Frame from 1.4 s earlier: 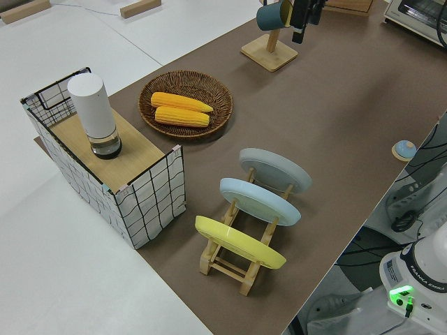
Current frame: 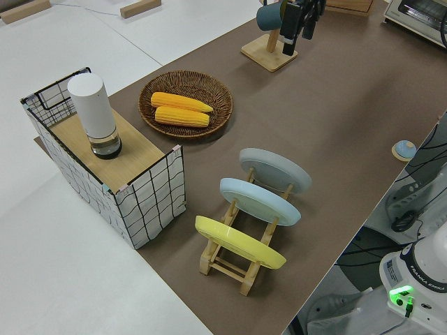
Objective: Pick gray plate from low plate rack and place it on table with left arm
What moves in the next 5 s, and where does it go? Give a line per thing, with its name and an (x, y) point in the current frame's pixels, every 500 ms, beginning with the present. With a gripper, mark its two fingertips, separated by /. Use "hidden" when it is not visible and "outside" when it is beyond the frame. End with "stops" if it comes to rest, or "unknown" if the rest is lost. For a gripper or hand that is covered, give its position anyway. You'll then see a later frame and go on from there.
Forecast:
gray plate: (275, 171) (275, 171) (275, 171) (275, 171) (275, 171) (276, 170) (276, 169) (277, 164) (285, 146) (295, 127) (308, 110)
black robot gripper: (288, 54)/(307, 38) (280, 77)/(299, 58) (273, 121)/(291, 98) (268, 159)/(283, 133) (266, 176)/(278, 153) (268, 173)/(274, 162) (269, 171)/(272, 166) (270, 165)/(273, 161) (280, 144)/(282, 140) (290, 124)/(292, 119) (303, 107)/(306, 102)

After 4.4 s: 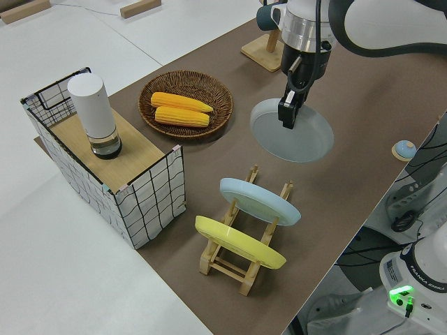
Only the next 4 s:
gray plate: (292, 131) (305, 114) (319, 99) (327, 95) (322, 107) (317, 113) (313, 118) (309, 127) (307, 133)
black robot gripper: (288, 128)/(290, 123) (301, 110)/(303, 106) (312, 97)/(314, 93) (317, 95)/(319, 91) (310, 108)/(312, 103) (307, 113)/(309, 109) (304, 119)/(306, 114) (302, 122)/(310, 107) (302, 122)/(315, 98)

